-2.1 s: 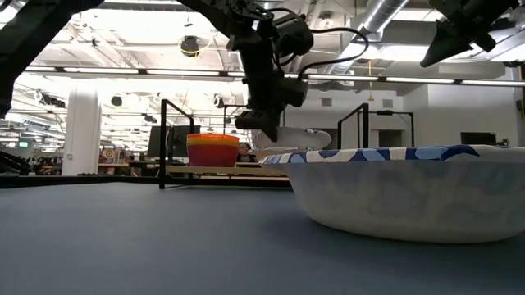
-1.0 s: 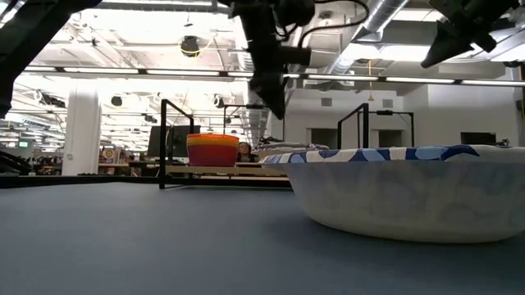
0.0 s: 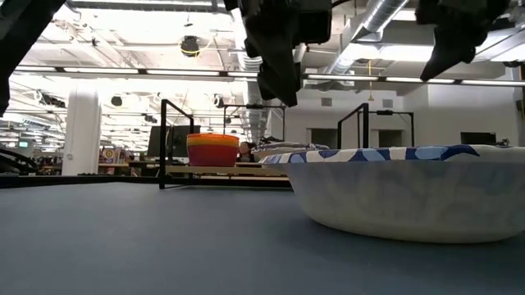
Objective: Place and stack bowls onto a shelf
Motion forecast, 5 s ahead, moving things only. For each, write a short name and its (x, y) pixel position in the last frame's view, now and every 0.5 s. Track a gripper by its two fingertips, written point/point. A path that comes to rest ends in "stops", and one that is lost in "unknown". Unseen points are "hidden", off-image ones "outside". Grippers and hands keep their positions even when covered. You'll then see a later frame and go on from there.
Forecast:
white paper bowl with blue pattern: (412, 193) (412, 193) (412, 193) (412, 193) (412, 193) (412, 193) (408, 188) (383, 162) (331, 86) (300, 93) (294, 134)
robot's left gripper: (293, 101)/(292, 77) (245, 54)/(237, 24) (236, 4)/outside (264, 44)/(264, 20) (273, 105)/(284, 87) (287, 139)/(303, 121) (301, 192)/(319, 180) (307, 172)/(308, 171) (296, 74)/(296, 74) (271, 87)/(271, 87) (270, 135)/(270, 135)
robot's right gripper: (422, 79)/(422, 80) (468, 101)/(467, 102) outside outside outside outside outside outside outside (523, 102)/(523, 104) (521, 105)/(522, 106)

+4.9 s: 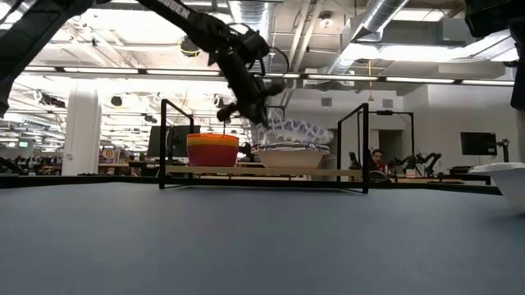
white paper bowl with blue pattern: (293, 134) (297, 138) (301, 142) (302, 145) (301, 148) stops
white paper bowl with blue pattern: (523, 188) (523, 188) (523, 188) (523, 188) (523, 188) (520, 188) (504, 189) (459, 189) (441, 189) stops
robot's left gripper: (269, 129)/(269, 129) (275, 139)/(275, 139) (274, 140)/(274, 140) (270, 142)/(277, 139) (278, 119)/(288, 108) (302, 39)/(309, 23) outside outside (279, 48)/(289, 30) (287, 126)/(303, 109) (303, 178)/(324, 159)
robot's right gripper: (521, 105)/(522, 107) (523, 107)/(523, 108) (523, 110)/(523, 111) (523, 110)/(523, 112) (523, 111)/(523, 112) outside (445, 191)/(446, 191) (346, 48)/(346, 50) outside outside outside

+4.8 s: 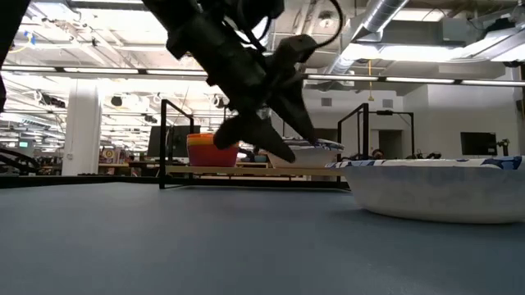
white paper bowl with blue pattern: (441, 189) (439, 186) (440, 145) (397, 82) (325, 82) (316, 97) (307, 113) (305, 125) (305, 134) (304, 143) (304, 147)
robot's left gripper: (295, 158)/(313, 141) (327, 196)/(349, 172) (347, 173)/(349, 170) (327, 93)/(327, 93) (280, 88)/(280, 88) (264, 103)/(264, 103) (276, 113)/(276, 113) (276, 122)/(277, 121) (274, 122)/(282, 115) (273, 105)/(284, 93) outside
robot's right gripper: outside outside outside outside outside outside/(458, 1) (459, 3)/(459, 5) (460, 6)/(461, 7) (461, 7)/(461, 9) (461, 7)/(461, 9) outside

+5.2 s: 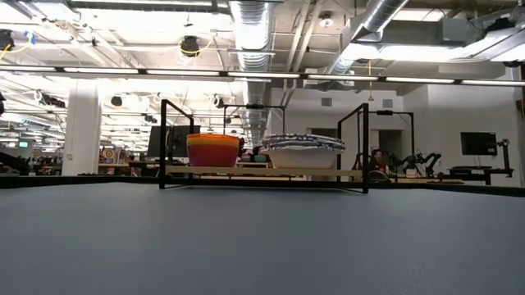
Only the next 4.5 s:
robot's left gripper: outside outside outside outside (125, 3)/outside (135, 40)/(118, 14) (120, 70)/(106, 45) (99, 55)/(79, 27) (96, 59)/(75, 30) (96, 59)/(75, 30)
robot's right gripper: outside outside outside (415, 45)/(414, 48) (408, 85)/(408, 87) stops

